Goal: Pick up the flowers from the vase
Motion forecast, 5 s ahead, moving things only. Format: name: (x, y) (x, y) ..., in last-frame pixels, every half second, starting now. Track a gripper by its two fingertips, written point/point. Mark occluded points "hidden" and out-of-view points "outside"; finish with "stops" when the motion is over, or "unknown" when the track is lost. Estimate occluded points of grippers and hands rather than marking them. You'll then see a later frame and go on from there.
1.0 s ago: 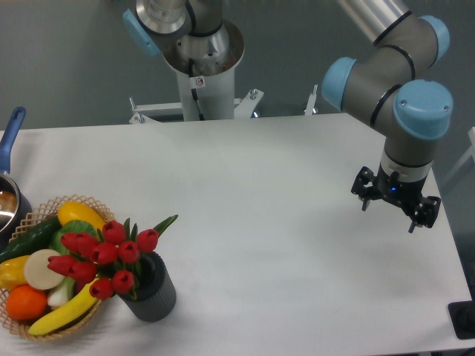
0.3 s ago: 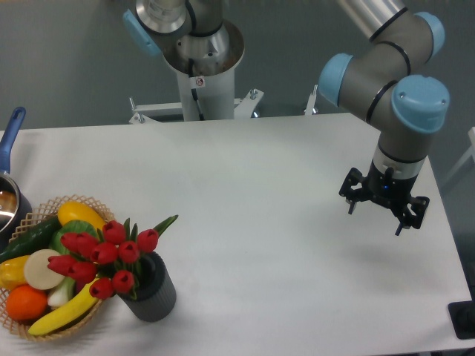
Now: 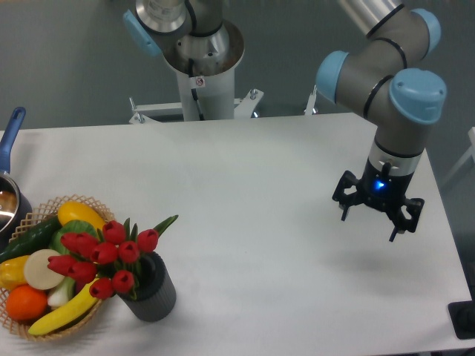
red tulip bouquet: (108, 257) (108, 257) (108, 257) (108, 257) (108, 257) (108, 257) (99, 257) (101, 260) (108, 250) (114, 240) (126, 231)
gripper: (390, 236)/(346, 218) (352, 256)/(307, 234) (271, 272)/(231, 239) (214, 268)/(182, 231) (166, 268)/(139, 227) (141, 272)/(118, 229) (129, 279)/(108, 237) (122, 266)/(119, 260) (132, 266)/(128, 261) (133, 249)/(129, 243) (142, 240)/(137, 234)

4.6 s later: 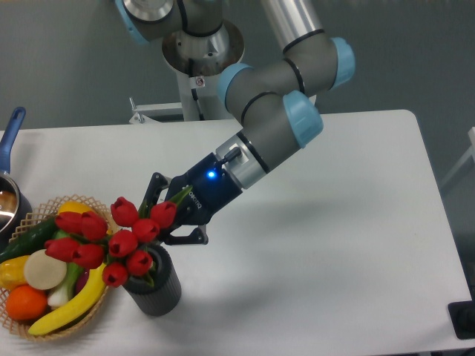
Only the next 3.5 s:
red tulip bouquet: (116, 238) (129, 229) (143, 220) (197, 226) (299, 247) (376, 248) (387, 245) (370, 254)
gripper: (136, 248)/(132, 242) (143, 238)/(137, 231) (142, 227)/(137, 220) (199, 233)/(192, 226) (304, 254)/(296, 250) (383, 239)/(378, 237) (393, 230)/(388, 228) (379, 233)/(372, 230)

